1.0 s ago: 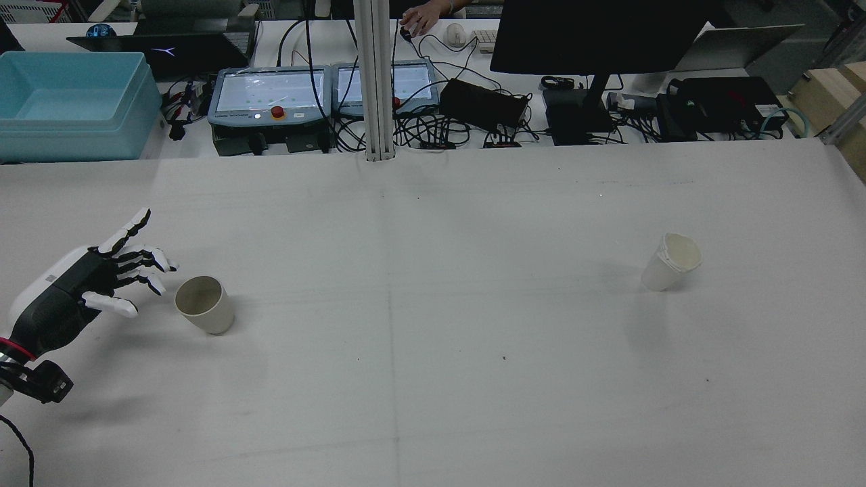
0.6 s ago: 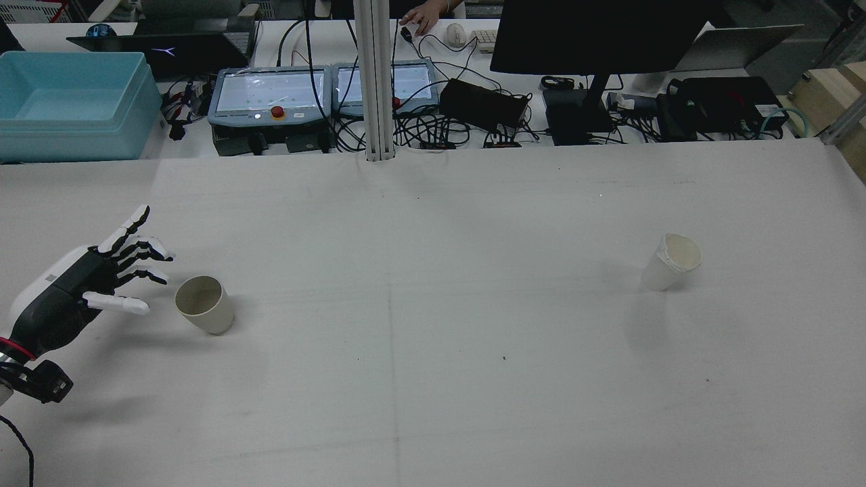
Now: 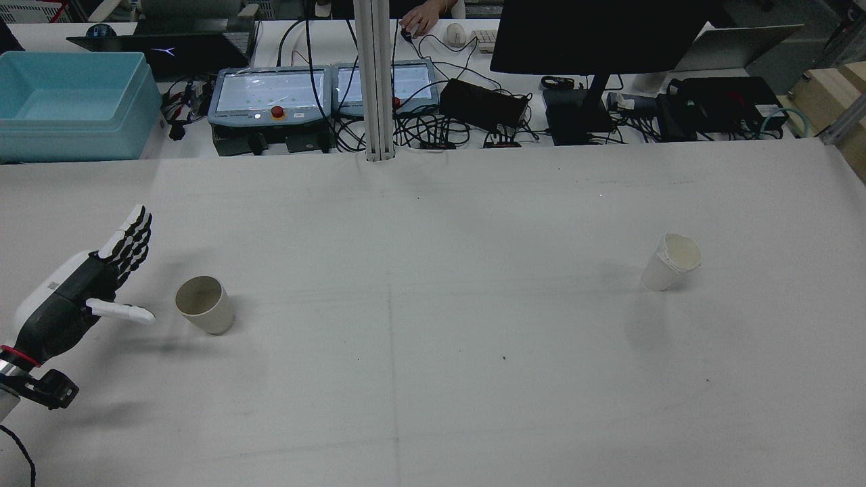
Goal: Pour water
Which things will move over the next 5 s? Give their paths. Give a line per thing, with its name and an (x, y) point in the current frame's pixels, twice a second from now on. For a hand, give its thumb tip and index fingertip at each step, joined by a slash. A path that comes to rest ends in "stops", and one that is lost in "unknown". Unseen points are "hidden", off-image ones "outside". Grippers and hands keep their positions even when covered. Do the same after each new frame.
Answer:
beige cup: (204, 304) (204, 304) (204, 304) (205, 304) (206, 304) (207, 303) (206, 302) (198, 298) (187, 279) (172, 262) (139, 262)
left robot hand: (153, 321)/(142, 206) (173, 333)/(162, 216) (194, 345)/(181, 227) (212, 351)/(198, 234) (224, 347)/(210, 233) (227, 344)/(212, 234) (228, 340)/(218, 238) (226, 322)/(220, 230) (218, 298)/(206, 207) (205, 275)/(187, 186) (174, 272)/(153, 185)

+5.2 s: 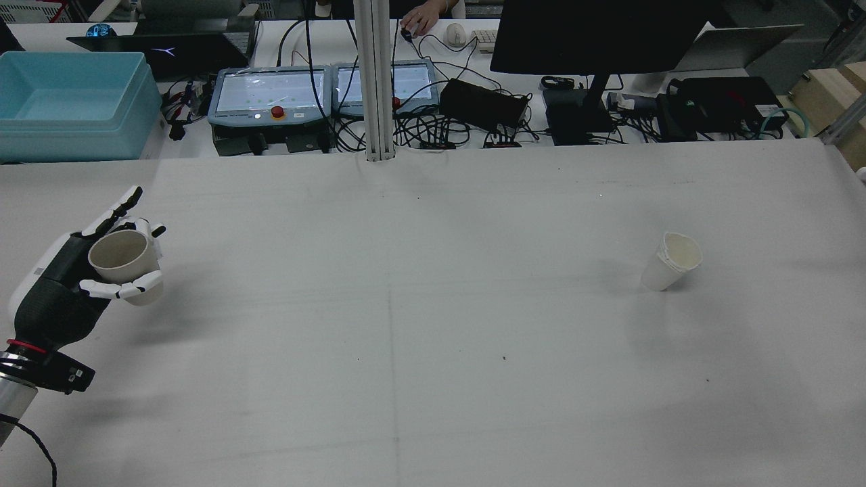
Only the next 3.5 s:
beige cup: (126, 265) (95, 279) (93, 277) (87, 279) stops
left robot hand: (161, 275)/(141, 188) (131, 287)/(112, 200) (131, 286)/(113, 199) (125, 287)/(107, 200) stops
right robot hand: outside (826, 205)/(827, 137) (757, 232)/(753, 169) (688, 265)/(690, 199) (666, 274)/(666, 211) (648, 273)/(649, 214) (645, 269)/(650, 212) (654, 255)/(656, 199)

